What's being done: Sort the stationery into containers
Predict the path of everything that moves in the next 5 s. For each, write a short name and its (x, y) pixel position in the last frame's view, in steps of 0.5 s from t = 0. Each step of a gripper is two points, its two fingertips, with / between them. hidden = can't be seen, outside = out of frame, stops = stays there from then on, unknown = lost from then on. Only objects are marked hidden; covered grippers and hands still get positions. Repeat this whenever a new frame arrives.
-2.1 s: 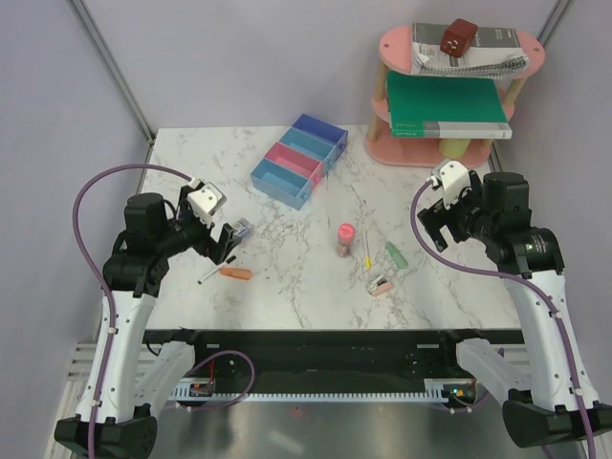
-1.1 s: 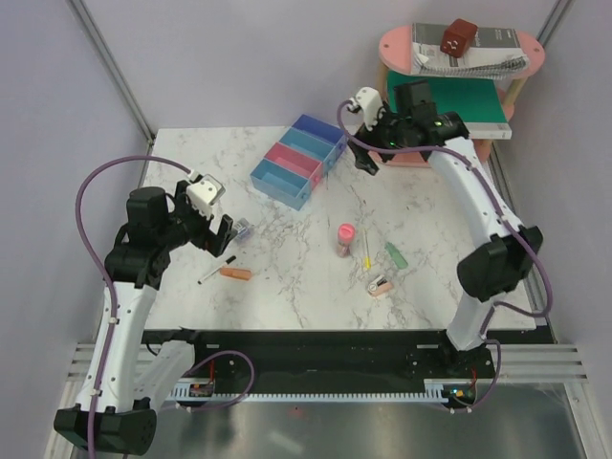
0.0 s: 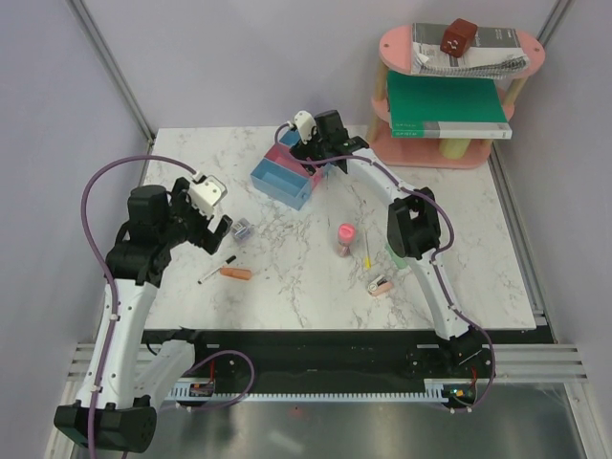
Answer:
blue and pink four-bin organizer: (299, 161) (300, 161) (300, 161) (300, 161) (300, 161) (301, 162) (301, 163) (298, 159) (295, 155) (293, 150) (293, 150)
robot's left gripper: (200, 204)/(228, 228) (202, 208)/(229, 233) (201, 208)/(227, 233) (201, 209)/(227, 233) (201, 211)/(228, 235) (200, 212)/(227, 237) stops
robot's right gripper: (304, 166)/(320, 147) (307, 161)/(326, 145) (310, 139)/(334, 125) (322, 126)/(345, 112) (325, 145)/(346, 129) (324, 159)/(343, 142) (320, 185)/(336, 167) (315, 198)/(328, 177) (288, 180)/(301, 160) (295, 168)/(312, 150) (325, 129)/(347, 116)

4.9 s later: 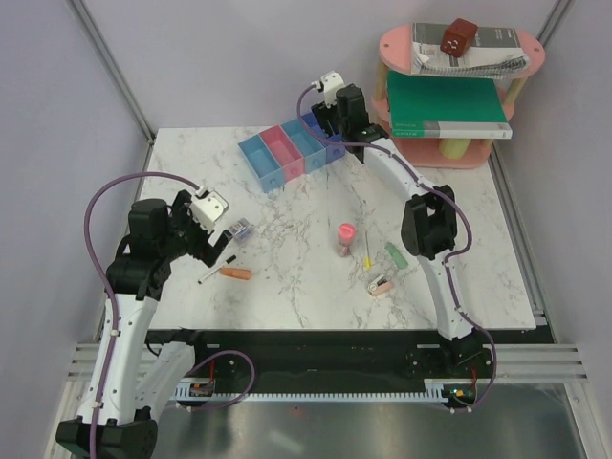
blue and pink four-bin organizer: (293, 150) (293, 150) (293, 150) (301, 162) (310, 174) (317, 181) (321, 183) (325, 184) stops
robot's left gripper: (200, 215)/(227, 240) (201, 213)/(228, 238) (202, 212)/(228, 237) (200, 211)/(227, 236) (198, 211)/(226, 237) (200, 211)/(227, 238) (199, 212)/(226, 239) (202, 213)/(228, 240) (204, 213)/(230, 241) (206, 214)/(231, 242) (202, 226)/(228, 254)
robot's right gripper: (326, 122)/(348, 108) (311, 150)/(331, 136) (307, 153)/(326, 139) (310, 165)/(329, 153) (322, 180)/(343, 173) (334, 185)/(358, 185) (344, 186)/(368, 187) (353, 192)/(378, 194) (351, 192)/(377, 193) (329, 174)/(353, 162) (346, 221)/(359, 202)

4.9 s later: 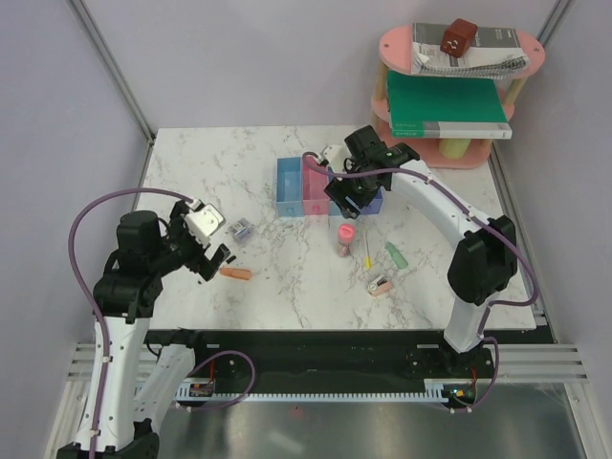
pink-capped bottle: (345, 239) (345, 239) (345, 239) (345, 239) (346, 238) (344, 220) (360, 178) (370, 173) (372, 179) (371, 185) (371, 188)
robot's left gripper: (203, 224)/(229, 252) (198, 232)/(226, 260) (197, 237)/(224, 266) (197, 240)/(225, 268) (197, 242)/(225, 270) (197, 243)/(225, 272) (196, 245)/(224, 273) (195, 246)/(223, 274) (196, 246)/(224, 274) (197, 247)/(225, 275) (204, 250)/(229, 278)
robot's right gripper: (344, 216)/(358, 198) (344, 244)/(356, 221) (336, 246)/(349, 221) (338, 242)/(349, 223) (343, 237)/(350, 225) (341, 222)/(349, 209) (357, 178)/(367, 167) (365, 173)/(375, 162) (369, 178)/(380, 168) (365, 193)/(374, 183) (361, 192)/(377, 175)

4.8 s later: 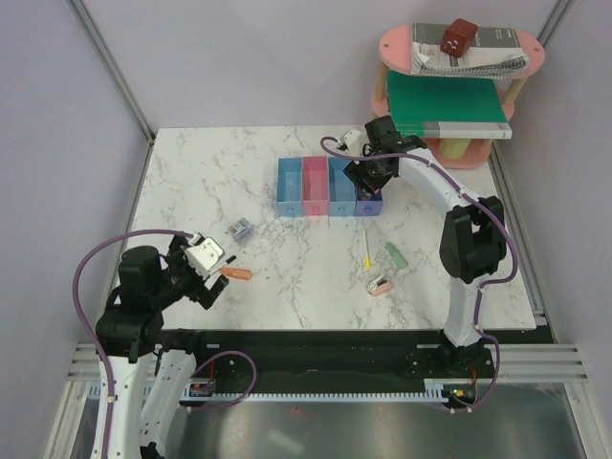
small clear jar of paper clips: (241, 229) (241, 229) (241, 229) (241, 229) (241, 229) hidden hidden (257, 221) (279, 222) (292, 214) (293, 212)
robot's left gripper: (201, 251)/(227, 278) (210, 242)/(235, 267) (222, 232)/(242, 255) (229, 219)/(242, 247) (234, 212)/(244, 239) (238, 220)/(244, 235) (230, 205)/(237, 223) (254, 216)/(260, 237) (276, 212)/(279, 234) (284, 206)/(286, 227) (287, 205)/(289, 226)
robot's right gripper: (363, 195)/(376, 180) (362, 168)/(382, 148) (373, 206)/(391, 183) (379, 216)/(397, 192) (381, 218)/(400, 195) (381, 218)/(399, 196) (370, 217)/(385, 194) (338, 205)/(342, 187) (303, 226)/(304, 206) (297, 218)/(302, 199) (295, 220)/(299, 201)

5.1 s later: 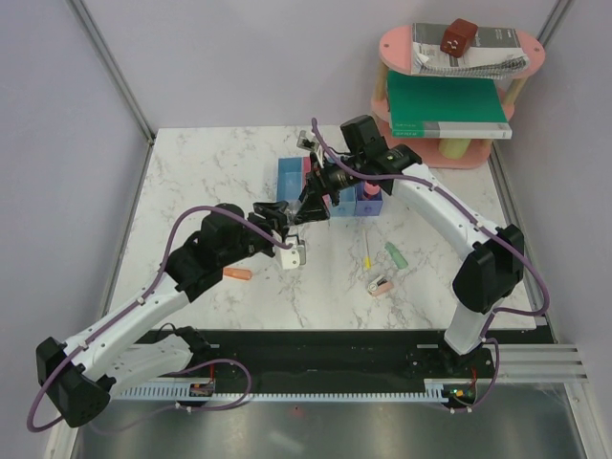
small clear jar of paper clips: (293, 212) (293, 212) (292, 208) (298, 194) (313, 179) hidden hidden hidden hidden (338, 176) (338, 176)
robot's left gripper: (287, 205)/(289, 226) (288, 204)/(290, 225) (285, 205)/(288, 228) (263, 216)/(269, 249) (247, 229)/(254, 262) (247, 233)/(254, 266) (246, 239)/(252, 272) stops
robot's right gripper: (295, 220)/(299, 202) (294, 224)/(297, 211) (293, 225)/(296, 212) (303, 204)/(311, 188) (333, 194)/(342, 176) (354, 180)/(363, 161) (350, 180)/(359, 162) (343, 185)/(351, 166) (343, 179)/(351, 161) stops

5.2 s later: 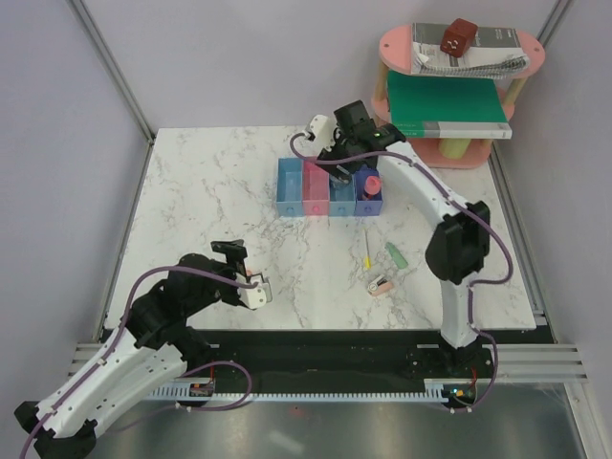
small pink stapler: (380, 286) (380, 286) (380, 286) hidden hidden hidden (361, 273) (353, 258) (349, 260) hidden hidden
robot's left gripper: (244, 242)/(251, 275) (240, 250)/(245, 287) (239, 252)/(243, 289) (239, 250)/(242, 287) (238, 250)/(241, 287) (237, 251)/(241, 288) (239, 254)/(242, 290) (239, 254)/(242, 291) (238, 258)/(241, 295) stops
robot's right gripper: (340, 176)/(353, 152) (376, 266)/(383, 235) (396, 298)/(398, 267) (396, 307)/(394, 279) (388, 305)/(386, 279) (381, 296)/(381, 287) (364, 276)/(364, 268) (351, 258)/(352, 251) (344, 266)/(349, 249) (351, 285)/(356, 266) (357, 280)/(364, 263)

